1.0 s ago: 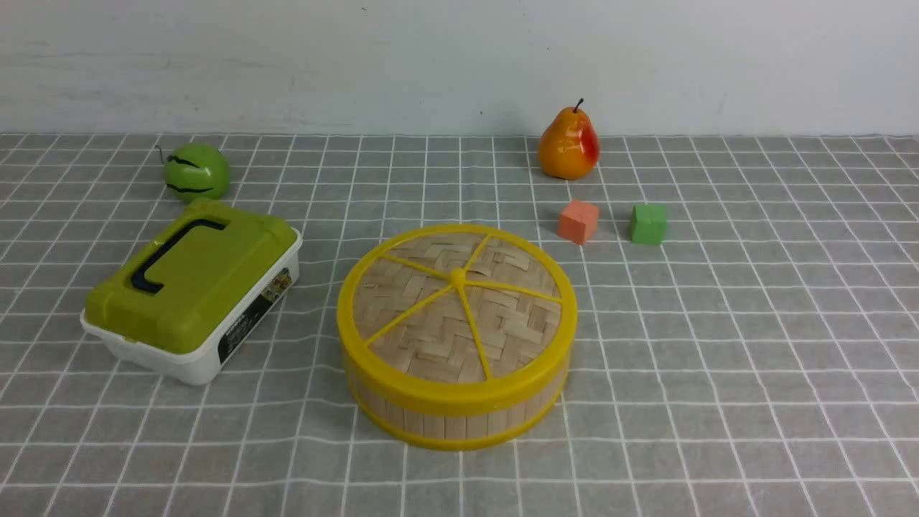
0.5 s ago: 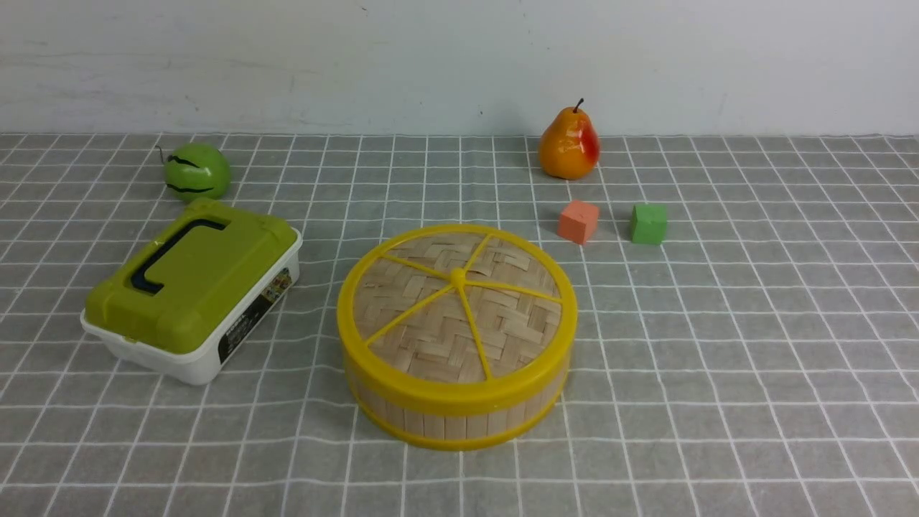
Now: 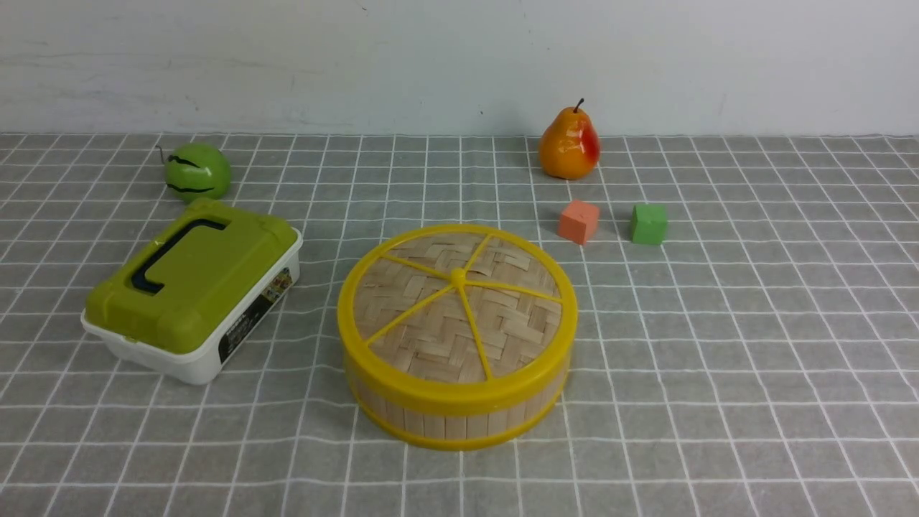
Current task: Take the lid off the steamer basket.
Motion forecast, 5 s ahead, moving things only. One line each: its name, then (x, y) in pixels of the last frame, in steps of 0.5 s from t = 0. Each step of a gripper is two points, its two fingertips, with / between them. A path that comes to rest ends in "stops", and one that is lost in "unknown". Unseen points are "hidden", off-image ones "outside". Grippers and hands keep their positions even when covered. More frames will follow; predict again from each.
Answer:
yellow-rimmed woven steamer lid: (458, 312) (458, 312) (458, 312) (458, 312) (458, 312) (458, 312) (458, 312) (470, 273) (490, 210) (510, 146) (609, 212)
robot's right gripper: outside outside outside outside outside (916, 359)/(918, 358) (626, 245)/(629, 242) (444, 260)/(484, 234) (445, 283)/(467, 270) (450, 190)/(460, 185) (752, 145)/(765, 141)

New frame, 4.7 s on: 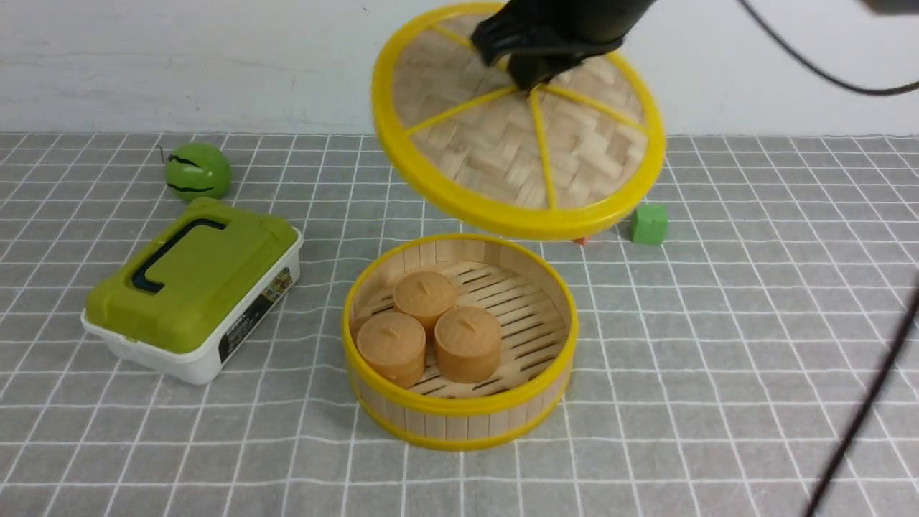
yellow-rimmed woven steamer lid: (518, 121) (670, 272) (723, 339) (709, 348) stops
robot's right gripper: (526, 70)/(538, 65) (761, 240)/(772, 236) (699, 315)/(724, 309) (771, 192)/(819, 180) outside outside outside outside outside stops

